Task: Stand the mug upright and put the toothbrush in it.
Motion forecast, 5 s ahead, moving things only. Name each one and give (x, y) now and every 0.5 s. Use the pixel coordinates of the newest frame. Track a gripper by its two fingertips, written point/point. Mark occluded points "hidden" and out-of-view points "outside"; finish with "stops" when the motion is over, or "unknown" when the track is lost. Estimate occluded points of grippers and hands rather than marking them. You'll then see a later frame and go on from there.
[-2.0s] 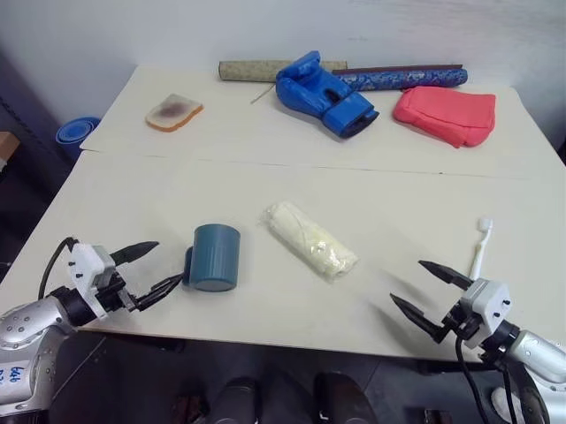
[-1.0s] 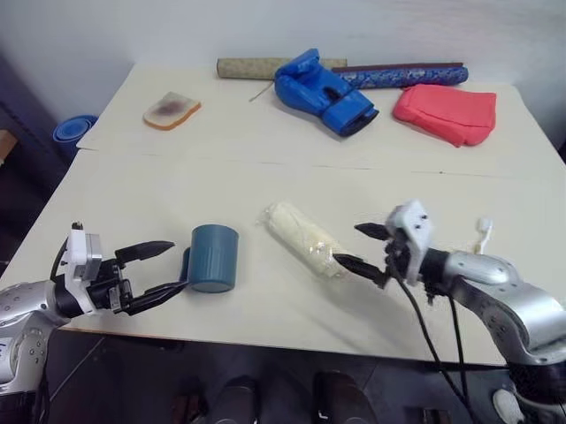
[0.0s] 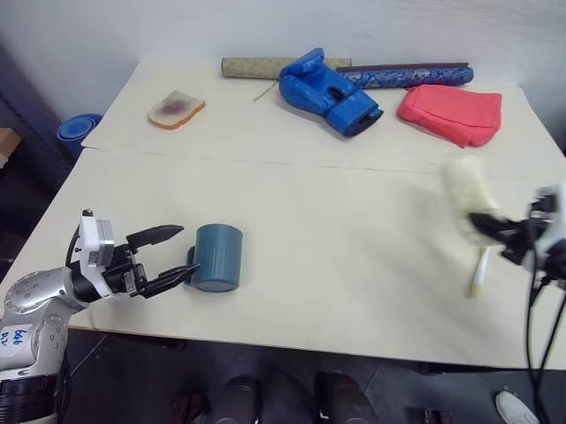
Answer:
teal mug: (214, 258) (214, 258) (214, 258) (214, 258) (228, 255) (247, 249) (306, 208) (323, 223) (277, 232) (275, 267) (272, 258)
plastic-wrapped cream roll: (471, 201) (549, 237) (552, 249) stops
left gripper: (184, 228)/(201, 264) (166, 227)/(186, 255) (107, 248)/(137, 258) (156, 253)/(168, 258) (207, 251)/(208, 255) (232, 239)/(232, 244) (289, 180)/(292, 185) (302, 179)/(308, 206) (249, 197)/(256, 235) (240, 210)/(250, 248) (243, 199)/(251, 241)
right gripper: (471, 213)/(468, 217) (551, 252)/(546, 258) (476, 233)/(454, 265) (417, 245)/(400, 290) (401, 254)/(386, 299) (399, 247)/(379, 291) (404, 241)/(379, 284) (409, 237)/(381, 280) (465, 249)/(431, 284) (531, 267)/(484, 292) (504, 256)/(461, 285)

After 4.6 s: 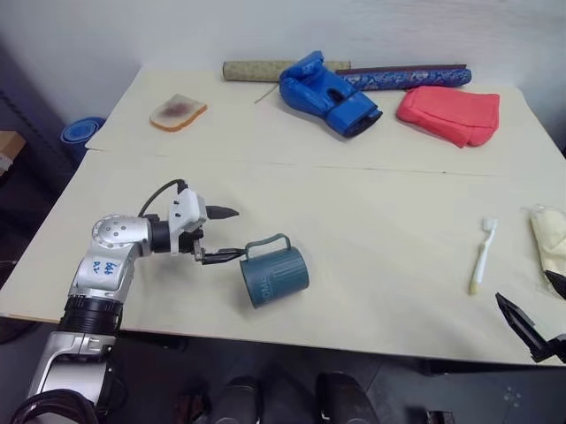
teal mug: (274, 274) (272, 254) (274, 258) (274, 258) (278, 250) (303, 234) (348, 222) (335, 221) (323, 221) (318, 221) (318, 221)
left gripper: (239, 213)/(249, 251) (244, 195)/(251, 238) (239, 239)/(226, 279) (253, 238)/(234, 272) (268, 248)/(251, 268) (295, 257)/(293, 262) (345, 242)/(348, 246) (304, 235)/(307, 253) (257, 229)/(257, 262) (237, 225)/(236, 271) (242, 237)/(242, 283)
right gripper: (544, 270)/(495, 293) (493, 253)/(452, 283) (487, 253)/(447, 284) (479, 249)/(441, 281) (478, 248)/(440, 279) (474, 247)/(436, 276) (463, 242)/(425, 272) (483, 253)/(444, 282) (508, 265)/(466, 292) (549, 281)/(501, 299) (494, 252)/(480, 257)

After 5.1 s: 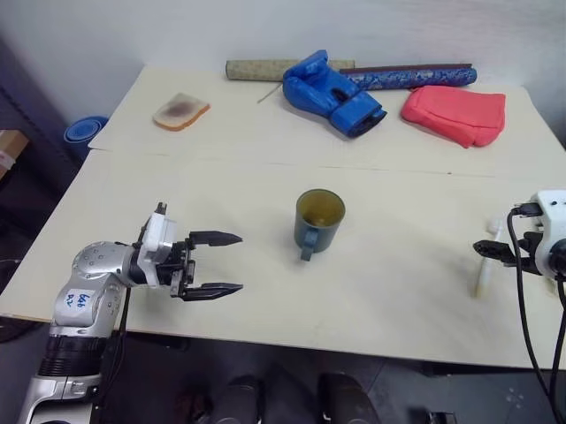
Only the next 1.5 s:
white toothbrush: (483, 256) (489, 257) (394, 193) (323, 146)
left gripper: (243, 239)/(243, 286) (244, 238)/(245, 287) (240, 226)/(248, 269) (237, 216)/(249, 256)
right gripper: (478, 244)/(473, 246) (485, 253)/(482, 255) (390, 198)/(386, 202) (320, 158)/(314, 163)

